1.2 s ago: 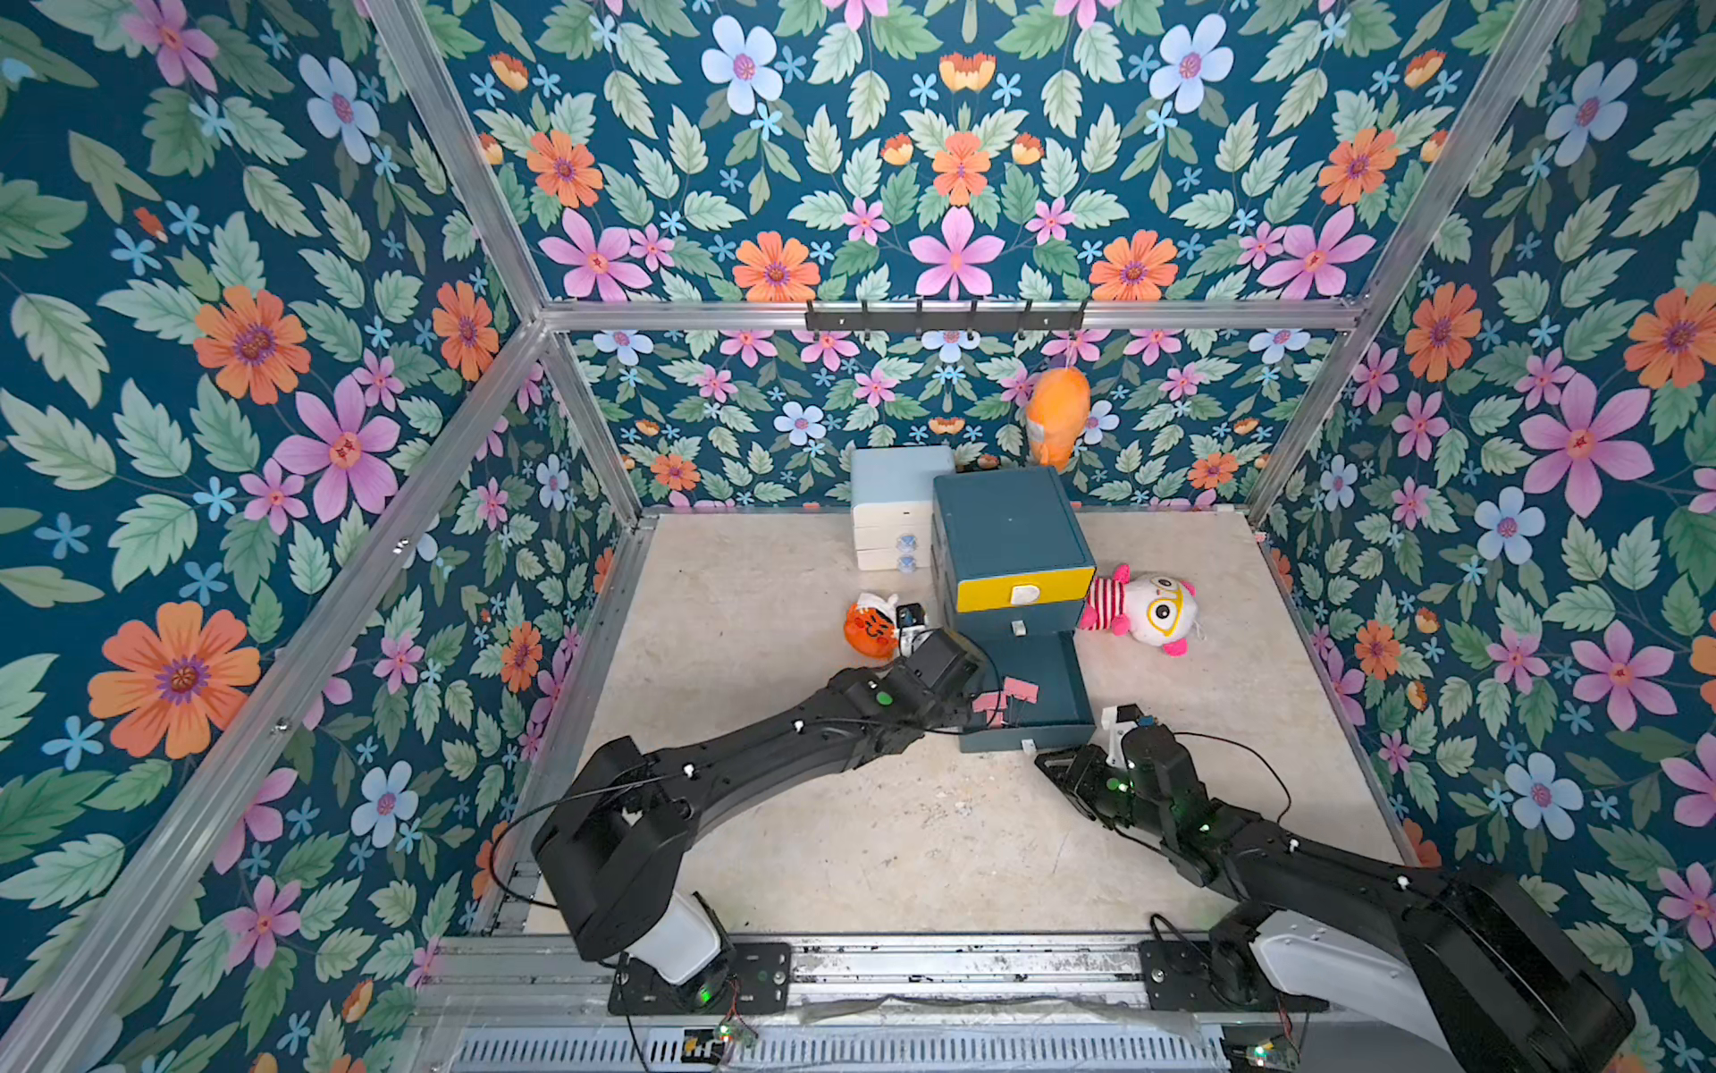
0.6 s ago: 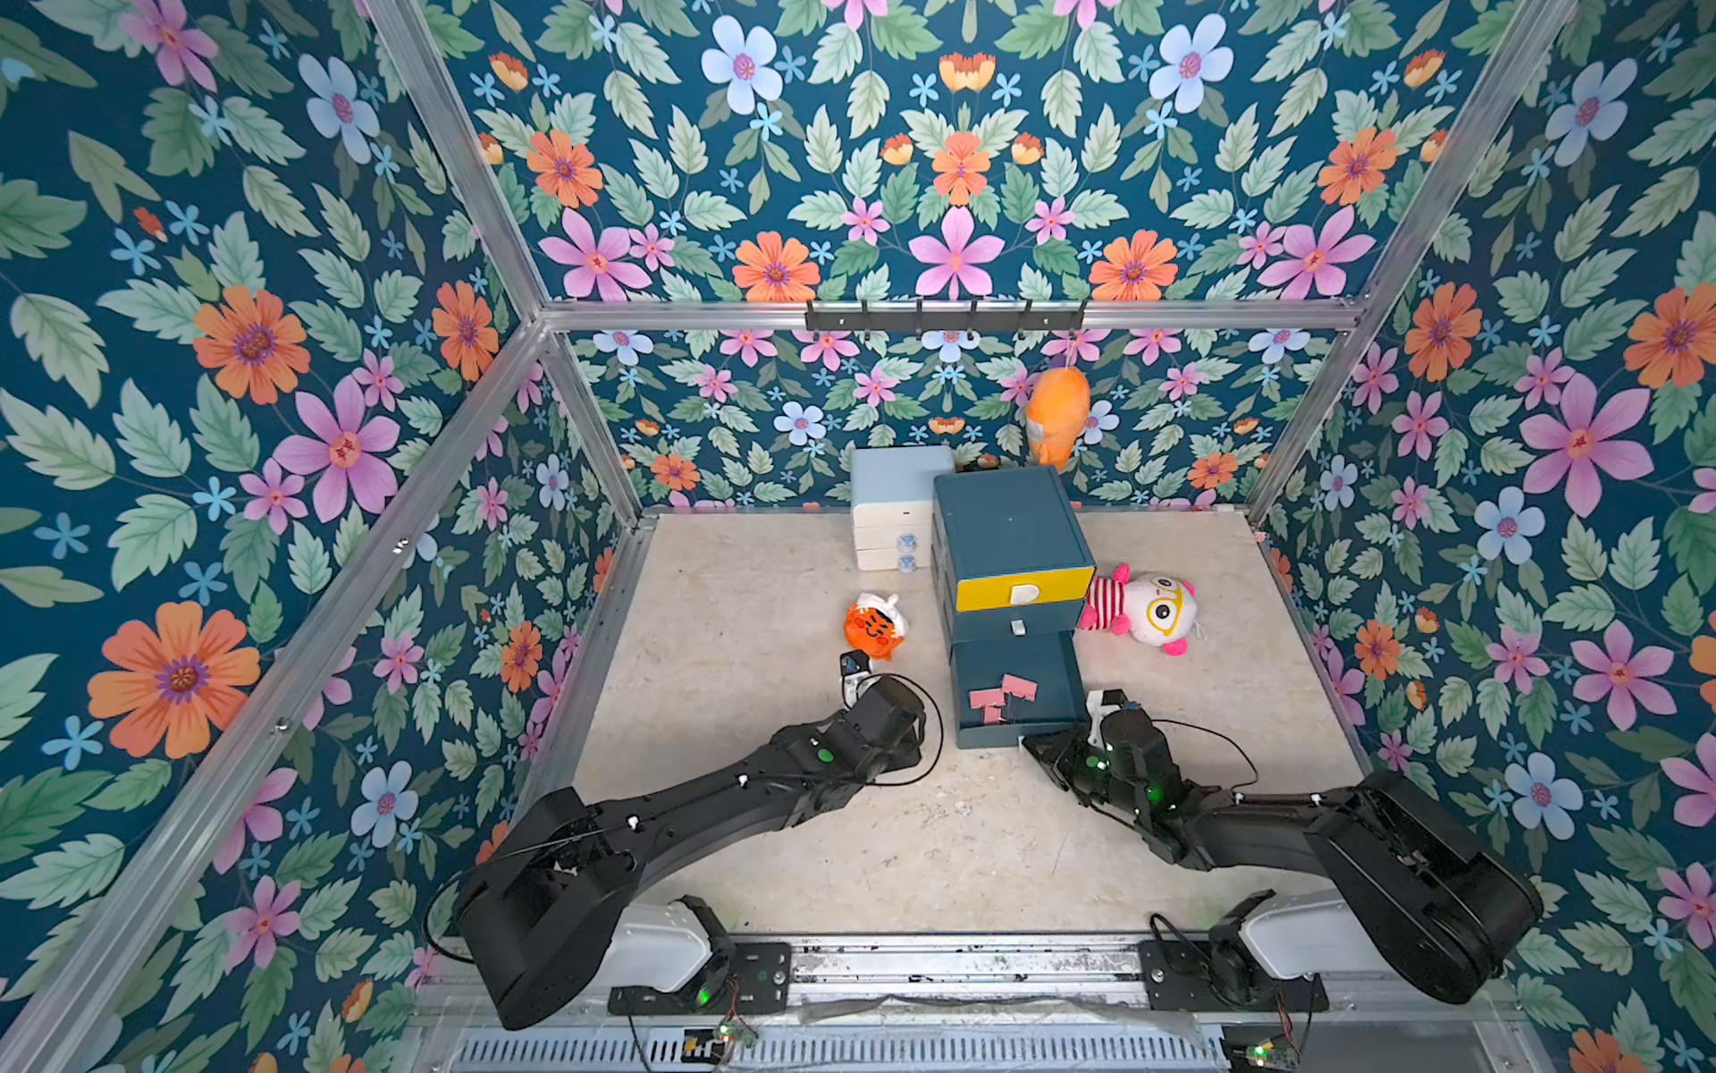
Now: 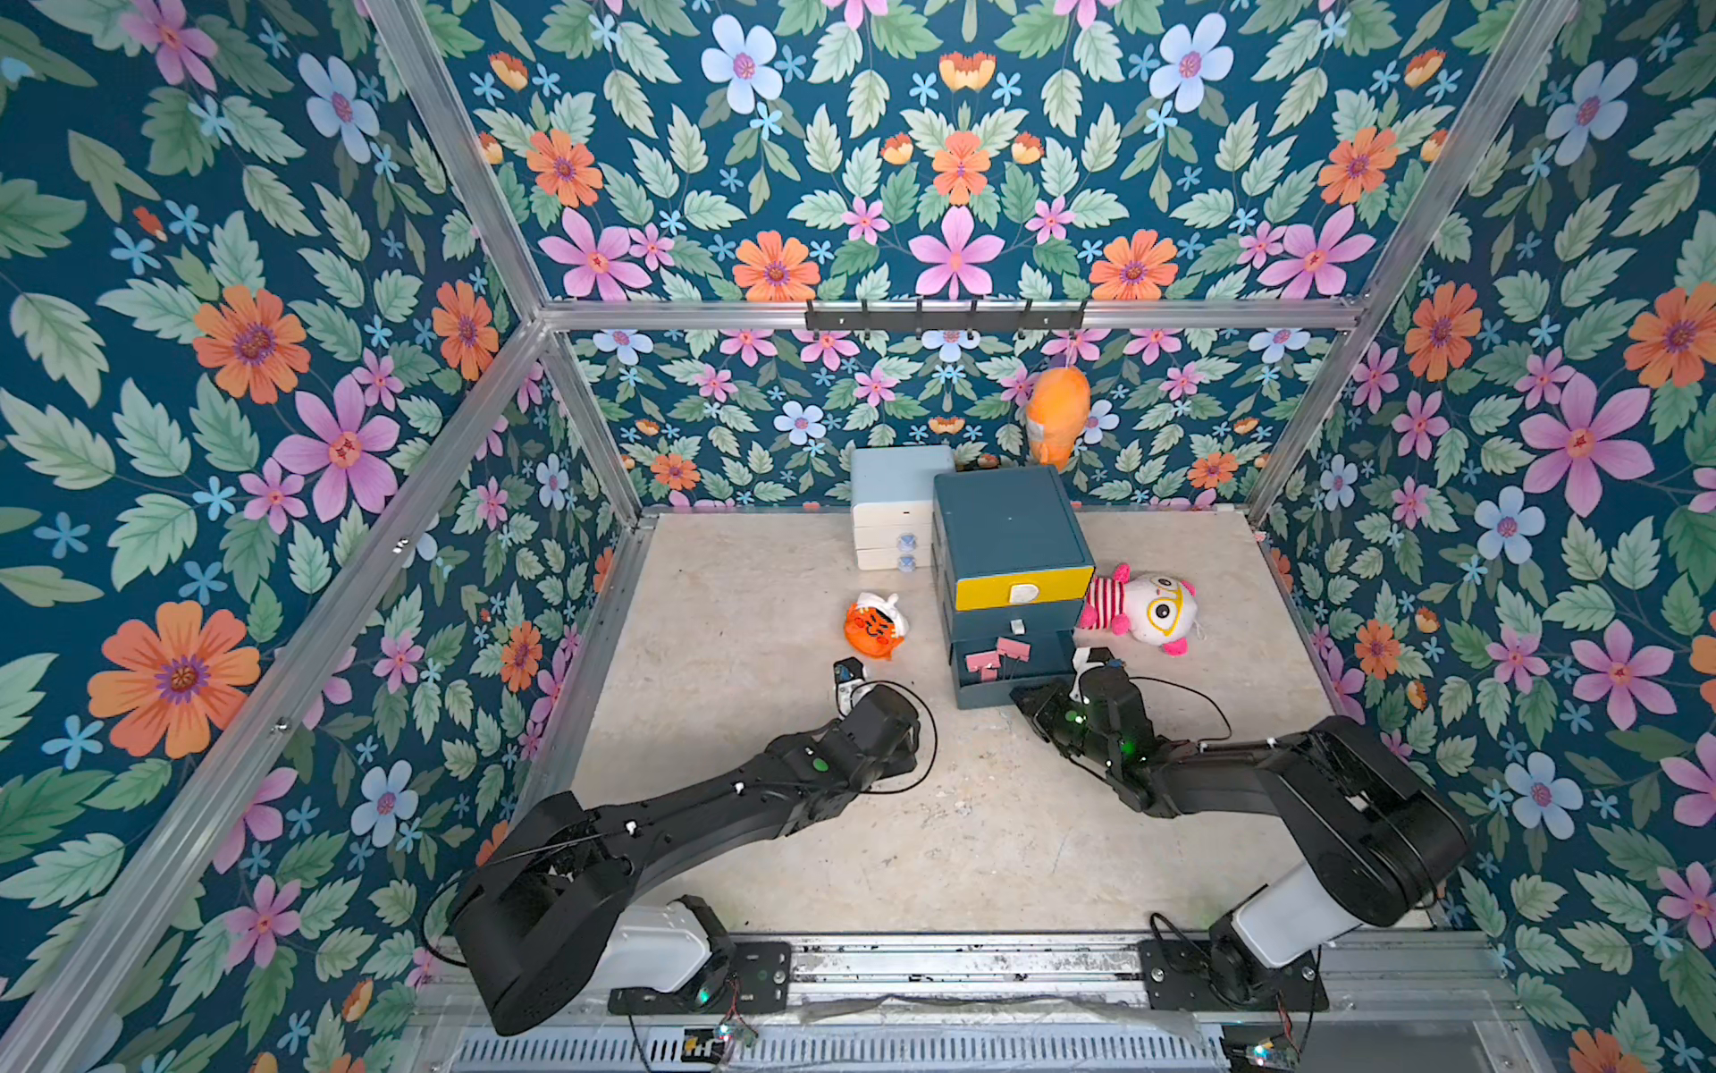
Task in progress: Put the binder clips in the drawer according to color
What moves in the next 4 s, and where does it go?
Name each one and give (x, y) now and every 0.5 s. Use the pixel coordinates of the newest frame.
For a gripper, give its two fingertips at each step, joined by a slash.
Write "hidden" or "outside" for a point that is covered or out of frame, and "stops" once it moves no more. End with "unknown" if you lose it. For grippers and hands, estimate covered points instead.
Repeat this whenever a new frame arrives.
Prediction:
teal drawer: (1013, 652) (1010, 629) (1008, 614) stops
left gripper: (879, 711)/(909, 732) (866, 715)/(899, 736) (853, 716)/(890, 738) (775, 689)/(865, 690) (680, 677)/(773, 672) (668, 647)/(756, 636) (656, 659)/(739, 643) stops
right gripper: (1013, 700)/(1027, 692) (1006, 675)/(1020, 667) (1003, 655)/(1016, 646) (1091, 619)/(1144, 626) (1179, 669)/(1265, 695) (1168, 662)/(1254, 681) (1176, 653)/(1258, 673) stops

